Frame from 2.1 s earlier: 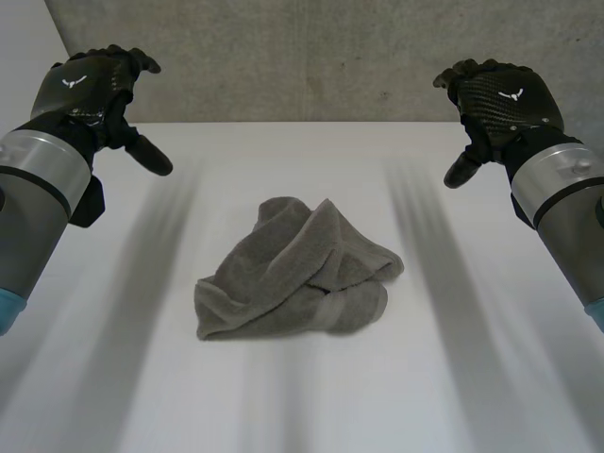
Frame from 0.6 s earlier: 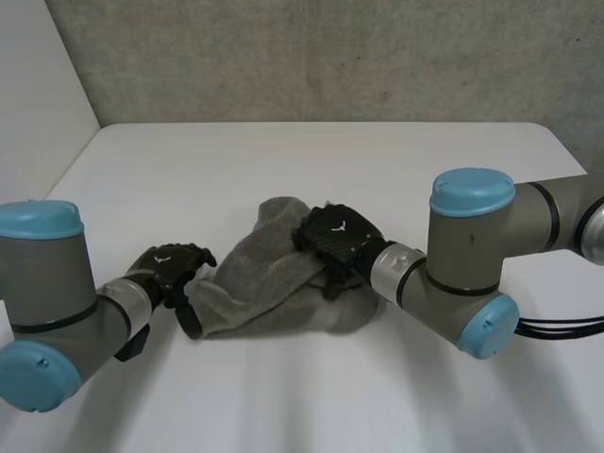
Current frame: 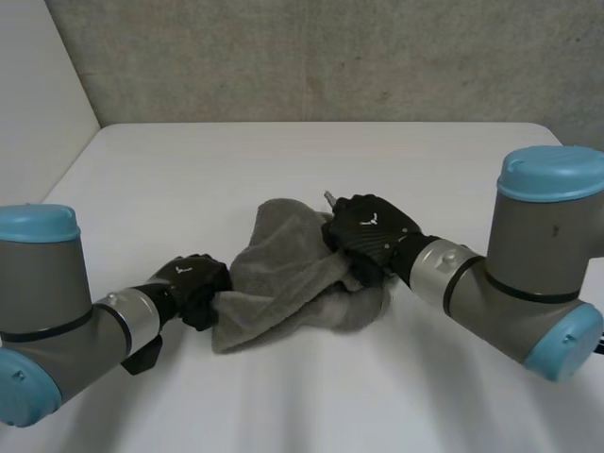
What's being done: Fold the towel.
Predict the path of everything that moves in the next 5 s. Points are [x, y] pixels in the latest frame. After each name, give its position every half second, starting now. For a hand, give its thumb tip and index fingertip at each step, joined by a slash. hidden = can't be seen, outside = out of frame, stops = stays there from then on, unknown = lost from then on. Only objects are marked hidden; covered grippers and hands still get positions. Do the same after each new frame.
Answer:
gray towel: [297, 276] [298, 275] [297, 198] [297, 102] [296, 140] [296, 212] [296, 256] [298, 257] [302, 258] [306, 260] [307, 261]
left robot hand: [213, 319]/[226, 290] [220, 323]/[235, 280] [191, 201]/[205, 167] [154, 48]/[165, 28] [157, 102]/[168, 85] [170, 208]/[181, 192] [178, 272]/[190, 256] [183, 287]/[198, 256] [198, 306]/[215, 256] [211, 300]/[228, 261] [219, 292]/[235, 259]
right robot hand: [355, 274]/[331, 249] [367, 284]/[345, 264] outside outside outside outside [410, 306]/[398, 268] [415, 304]/[399, 267] [429, 292]/[414, 260] [438, 284]/[424, 253] [440, 285]/[426, 253]

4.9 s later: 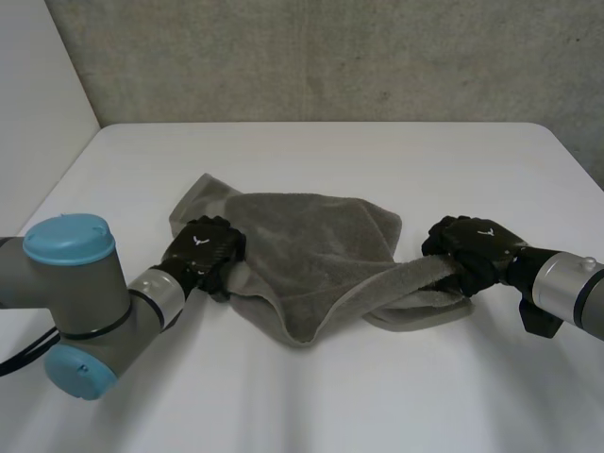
gray towel: [308, 261] [307, 259] [307, 265] [311, 273] [312, 275] [312, 275] [303, 277] [291, 285] [290, 287] [299, 273] [293, 129]
left robot hand: [223, 297]/[240, 260] [206, 272]/[215, 255] [150, 251]/[161, 241] [129, 245]/[139, 244] [199, 305]/[222, 262] [216, 329]/[234, 279] [210, 303]/[222, 275] [187, 293]/[197, 270] [185, 291]/[195, 266] [179, 274]/[188, 249] [143, 98]/[154, 73]
right robot hand: [439, 285]/[425, 253] [444, 284]/[430, 253] [450, 325]/[426, 284] [456, 342]/[429, 298] [451, 348]/[415, 294] [448, 351]/[410, 294] [456, 350]/[408, 275] [498, 354]/[437, 279] [478, 379]/[443, 339] [480, 283]/[460, 254] [487, 49]/[481, 34]

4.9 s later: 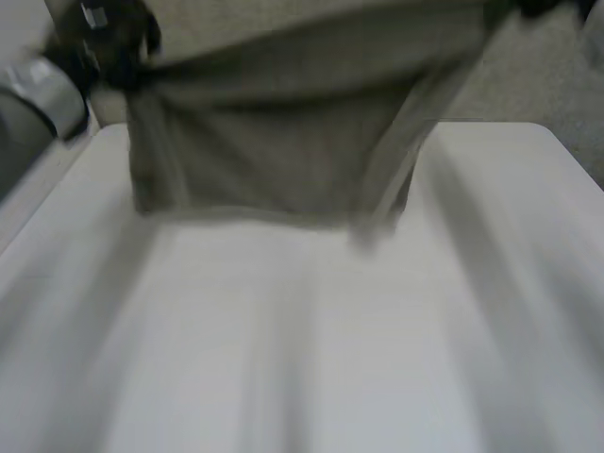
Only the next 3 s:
gray towel: [293, 119] [293, 168] [289, 238] [283, 245] [306, 237] [306, 242] [306, 247]
left robot hand: [140, 78]/[152, 52] [155, 177]/[162, 156] [179, 265]/[191, 246] [173, 294]/[179, 270] [146, 283]/[156, 264] [160, 248]/[171, 230] [174, 212]/[186, 195]
right robot hand: [494, 13]/[490, 0] [462, 190]/[447, 171] [469, 259]/[456, 242] [485, 258]/[475, 244] [510, 235]/[499, 220] [504, 234]/[490, 217] [499, 233]/[480, 214]

